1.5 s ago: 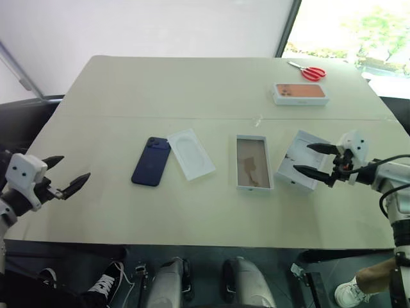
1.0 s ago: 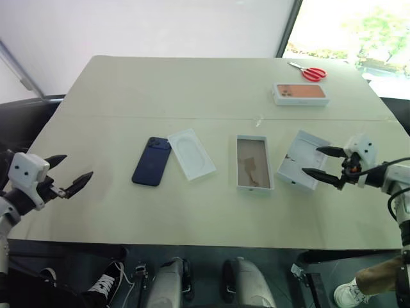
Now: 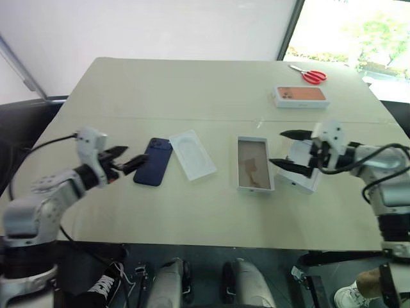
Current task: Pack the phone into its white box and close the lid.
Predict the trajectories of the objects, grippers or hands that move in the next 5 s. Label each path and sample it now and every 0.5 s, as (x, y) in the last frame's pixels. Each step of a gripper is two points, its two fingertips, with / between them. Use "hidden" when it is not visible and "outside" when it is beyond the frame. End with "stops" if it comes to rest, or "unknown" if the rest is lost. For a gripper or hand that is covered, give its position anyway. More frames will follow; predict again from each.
white insert tray: (192, 155) (192, 155) (192, 155) (192, 155) (193, 155) (195, 153) (193, 146) (190, 139) (188, 135) (198, 130) (213, 150)
white box base with brown interior: (254, 164) (254, 164) (254, 164) (254, 164) (254, 164) (254, 164) (254, 164) (254, 164) (250, 162) (215, 161) (215, 161)
left gripper: (128, 147)/(149, 156) (153, 149)/(165, 156) (178, 151)/(180, 156) (192, 152)/(188, 156) (189, 155)/(186, 159) (186, 157)/(185, 158) (183, 150)/(181, 152) (179, 144)/(177, 146) (177, 139)/(176, 141) (186, 135)/(184, 137) (201, 153)/(199, 155)
right gripper: (279, 133)/(268, 160) (274, 134)/(263, 160) (269, 134)/(258, 160) (266, 135)/(255, 162) (266, 135)/(255, 161) (265, 135)/(254, 161) (258, 155)/(250, 180) (250, 175)/(246, 198) (246, 184)/(243, 188) (213, 175)/(211, 186) (253, 156)/(249, 173)

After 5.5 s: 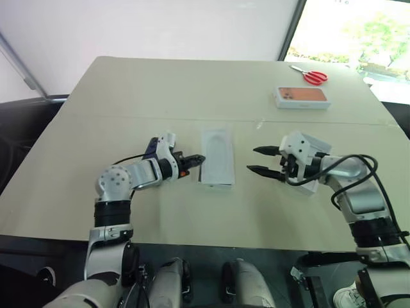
left gripper: (206, 157)/(204, 160) (211, 146)/(205, 150) (194, 131)/(190, 136) (167, 135)/(164, 140) (147, 140)/(144, 145) (147, 151)/(143, 156) (156, 153)/(151, 157) (160, 152)/(154, 157) (160, 157)/(156, 160) stops
right gripper: (252, 150)/(246, 166) (248, 148)/(241, 164) (238, 145)/(232, 159) (217, 156)/(215, 161) (198, 139)/(197, 141) (166, 158)/(165, 161) (165, 164)/(164, 167) (166, 164)/(165, 167) (167, 164)/(166, 167) (174, 155)/(170, 163) (188, 146)/(180, 160)

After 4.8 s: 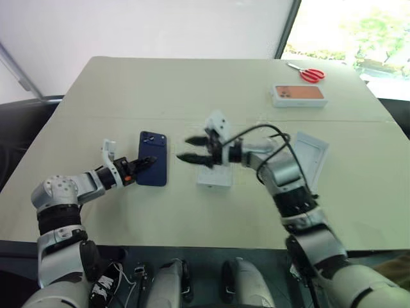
dark blue phone: (152, 158) (153, 156) (154, 154) (154, 153) (154, 154) (155, 155) (149, 138) (158, 135) (179, 143) (190, 146) (190, 146)
white insert tray: (215, 159) (213, 159) (212, 159) (212, 158) (213, 159) (211, 157) (198, 154) (194, 153) stops
white box base with brown interior: (215, 161) (213, 161) (212, 161) (212, 160) (213, 161) (211, 158) (198, 156) (194, 155) stops
left gripper: (157, 158)/(154, 161) (158, 156)/(155, 159) (158, 154)/(156, 157) (160, 153)/(157, 157) (160, 154)/(157, 157) (160, 156)/(158, 159) (154, 139)/(152, 143) (163, 136)/(160, 139) (184, 142)/(181, 146) (194, 141)/(187, 148) (191, 140)/(183, 147)
right gripper: (184, 141)/(176, 156) (192, 154)/(187, 167) (200, 168)/(197, 177) (206, 176)/(206, 188) (208, 176)/(207, 190) (209, 175)/(208, 182) (195, 172)/(193, 179) (194, 161)/(191, 176) (209, 147)/(204, 167) (217, 142)/(210, 160) (215, 141)/(208, 160)

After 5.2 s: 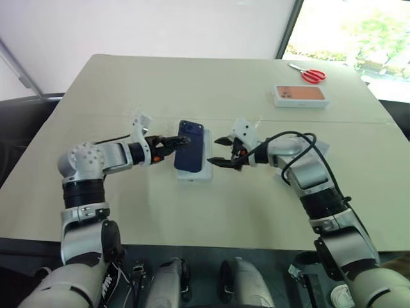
left gripper: (190, 139)/(181, 146) (188, 143)/(181, 149) (186, 147)/(181, 152) (186, 139)/(181, 144) (188, 133)/(183, 138) (192, 133)/(186, 139) (195, 134)/(190, 140) (192, 138)/(188, 142) (188, 141)/(186, 144) (189, 141)/(187, 143) (190, 147)/(188, 150)
right gripper: (214, 141)/(207, 160) (212, 142)/(205, 160) (210, 142)/(203, 160) (209, 143)/(202, 161) (209, 143)/(203, 161) (210, 143)/(203, 161) (211, 142)/(204, 160) (211, 143)/(203, 161) (211, 142)/(203, 160) (227, 154)/(221, 173) (226, 150)/(220, 168)

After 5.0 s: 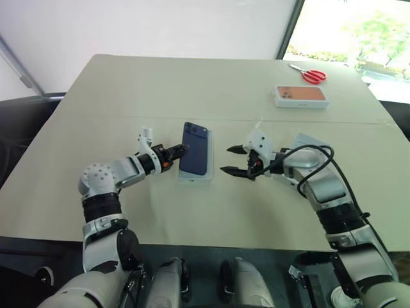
dark blue phone: (194, 148) (196, 152) (196, 154) (196, 154) (199, 155) (222, 155) (251, 160) (263, 162) (263, 162) (262, 162) (258, 160)
white box base with brown interior: (196, 156) (196, 156) (196, 156) (196, 156) (199, 156) (223, 157) (251, 162) (263, 164) (263, 164) (262, 164) (259, 162)
white box lid with blue phone picture: (303, 163) (303, 163) (303, 163) (303, 163) (303, 163) (307, 165) (314, 165) (320, 165) (323, 165) (332, 166) (332, 165)
left gripper: (190, 147)/(188, 150) (194, 143)/(189, 148) (190, 143)/(186, 149) (166, 141)/(163, 146) (179, 152)/(177, 157) (206, 155)/(204, 159) (234, 159)/(232, 162) (241, 160)/(239, 162) (218, 147)/(216, 150) (193, 146)/(193, 151) (193, 153)/(197, 170)
right gripper: (226, 150)/(220, 168) (223, 149)/(217, 168) (221, 147)/(214, 166) (223, 143)/(220, 151) (218, 153)/(217, 156) (239, 155)/(239, 158) (268, 160)/(268, 162) (280, 163)/(280, 166) (286, 168)/(285, 171) (302, 171)/(301, 174) (298, 156)/(294, 161)

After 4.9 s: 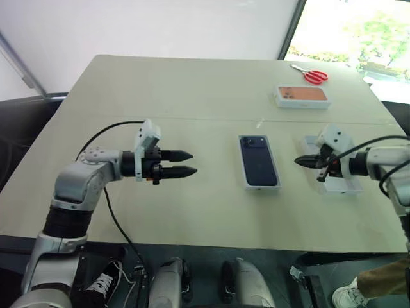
white box lid with blue phone picture: (332, 165) (332, 165) (331, 165) (331, 164) (322, 156) (253, 130) (228, 141) (231, 149) (241, 152) (254, 154) (257, 155)
left gripper: (193, 156)/(197, 170) (189, 139)/(195, 169) (192, 137)/(200, 166) (195, 135)/(205, 164) (195, 134)/(207, 161) (187, 124)/(201, 149) (192, 131)/(199, 142) (217, 141)/(218, 144) (233, 148)/(233, 150) (239, 147)/(239, 149) (234, 150)/(235, 152)
right gripper: (295, 159)/(294, 161) (310, 145)/(295, 162) (310, 152)/(300, 164) (310, 159)/(305, 165) (303, 156)/(302, 159) (246, 125)/(245, 127) (225, 135)/(224, 136) (227, 140)/(231, 144) (259, 127)/(265, 133) (271, 140)/(269, 141) (278, 140)/(275, 143)

